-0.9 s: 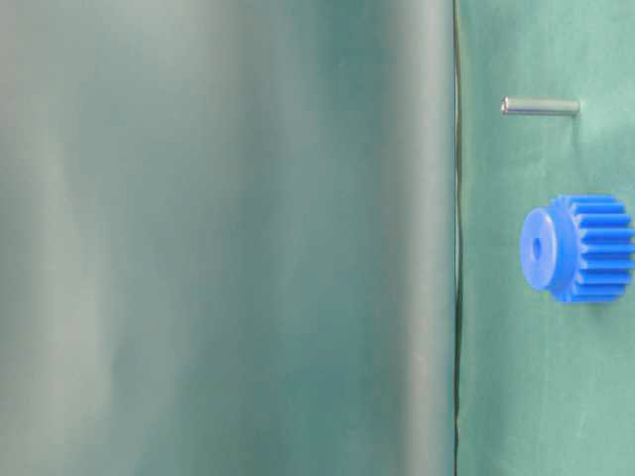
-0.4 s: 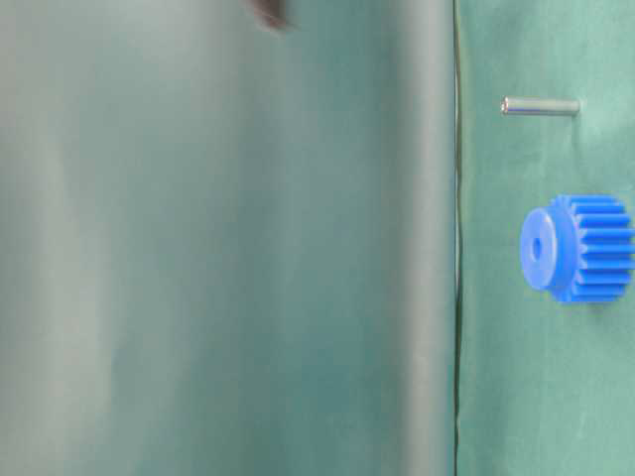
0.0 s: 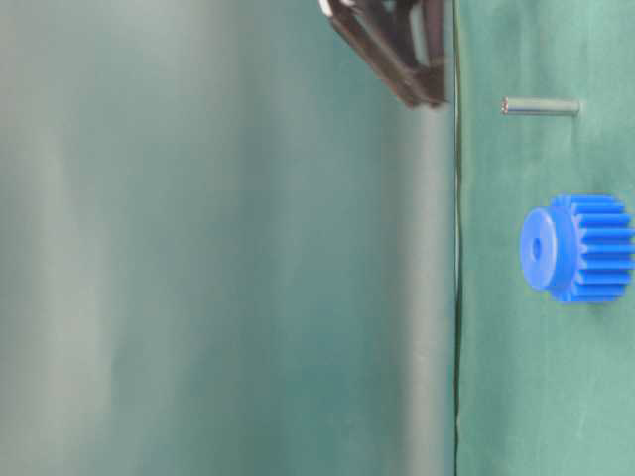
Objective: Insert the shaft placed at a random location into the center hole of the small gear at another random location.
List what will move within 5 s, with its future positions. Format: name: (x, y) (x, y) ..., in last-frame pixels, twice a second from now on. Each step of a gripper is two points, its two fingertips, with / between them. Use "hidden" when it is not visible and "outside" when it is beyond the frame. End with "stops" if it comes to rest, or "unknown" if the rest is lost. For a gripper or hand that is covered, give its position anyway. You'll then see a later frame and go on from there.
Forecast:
silver metal shaft: (541, 106) (541, 106) (508, 107) (474, 108) (455, 109) (453, 216) (457, 256) (491, 258) (493, 254) (487, 250) (505, 248)
black two-finger gripper: (437, 104)/(413, 105) (516, 128)/(493, 123) (482, 129)/(465, 125) (446, 130)/(436, 128) (427, 133)/(421, 131) (422, 242)/(416, 237) (424, 283)/(418, 279) (458, 288)/(452, 284) (460, 284)/(454, 280) (454, 279)/(448, 275) (471, 276)/(465, 272)

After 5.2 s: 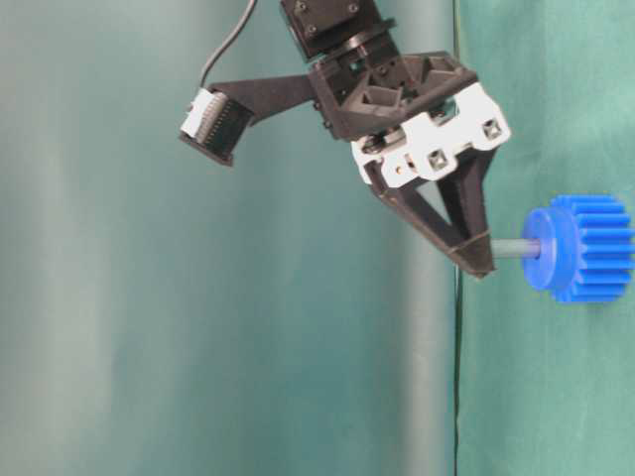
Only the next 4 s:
silver metal shaft: (517, 248) (559, 247) stops
black two-finger gripper: (483, 276)/(477, 272) (529, 272)/(524, 268) (504, 280)/(489, 271) (479, 288)/(454, 274) (414, 265)/(391, 252) (337, 141)/(321, 139) (303, 52)/(292, 56) (300, 42)/(289, 45) (300, 42)/(289, 45)

